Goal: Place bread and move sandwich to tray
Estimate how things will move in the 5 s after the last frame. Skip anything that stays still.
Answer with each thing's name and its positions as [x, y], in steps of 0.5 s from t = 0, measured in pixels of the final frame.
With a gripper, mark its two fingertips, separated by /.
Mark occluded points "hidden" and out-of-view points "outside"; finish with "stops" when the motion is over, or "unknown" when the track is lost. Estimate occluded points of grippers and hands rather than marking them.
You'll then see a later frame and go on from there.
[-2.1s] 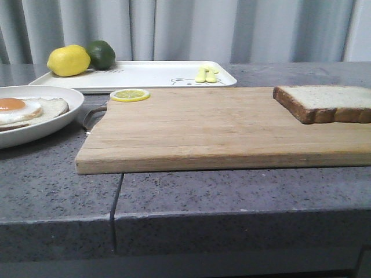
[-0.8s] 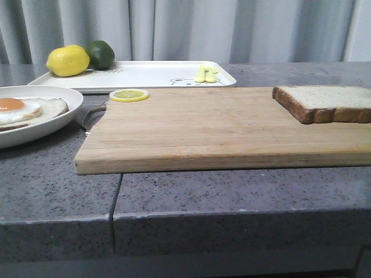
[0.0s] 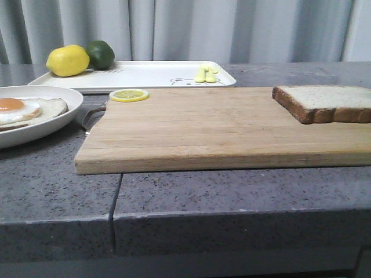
bread slice with brown crust: [327, 104] [323, 103] [319, 102] [315, 101] [316, 91] [263, 67] [174, 34] [79, 14] [41, 51] [23, 76] [22, 85]
robot's right gripper: outside outside outside outside outside outside outside outside [76, 34]/[82, 42] [45, 61]/[52, 69] [43, 77]/[50, 85]

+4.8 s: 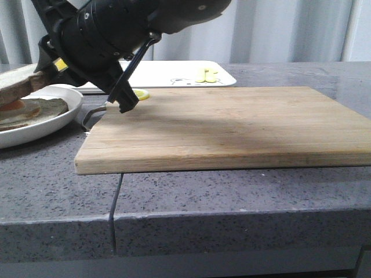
bread slice with brown crust: [20, 85] [24, 85] [27, 86] [30, 90] stops
robot's right gripper: [40, 77]/[47, 84] [44, 77]/[52, 86] [43, 73]/[60, 91] [45, 65]/[73, 93] outside outside outside outside stops

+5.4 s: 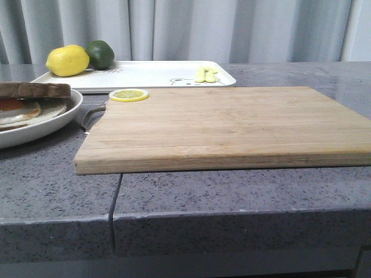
bread slice with brown crust: [32, 90] [32, 90] [32, 90] [33, 90] [35, 89] [36, 65] [44, 12] [91, 0] [130, 18] [140, 30] [144, 38]
round white plate: [29, 116] [29, 116] [29, 116] [30, 116] [32, 115] [35, 92] [42, 35] [83, 15] [123, 37] [134, 49] [138, 57]
bread slice with fried egg: [24, 113] [24, 113] [24, 113] [25, 113] [28, 112] [31, 89] [40, 30] [86, 11] [126, 33] [137, 46] [141, 54]
robot's left gripper: outside outside outside outside outside outside outside [19, 10]/[20, 9] [83, 38]/[84, 37] [106, 62]/[106, 61] [104, 64]/[105, 63]

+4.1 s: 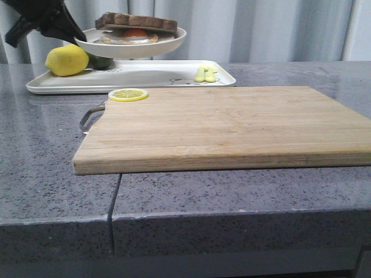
bread slice with brown crust: [137, 23] [141, 31] [144, 40] [147, 49] [147, 55] stops
round white plate: [130, 43] [135, 51] [139, 59] [143, 66] [143, 71] stops
bread slice with fried egg: [133, 39] [138, 47] [142, 56] [146, 63] [146, 69] stops
robot's left gripper: [90, 41]/[90, 41] [106, 66]/[107, 66] [104, 64]/[105, 63] [104, 69]/[105, 68] [105, 75]/[105, 75] [103, 76]/[108, 72] [99, 75]/[110, 66] [80, 31]/[94, 24] outside outside outside

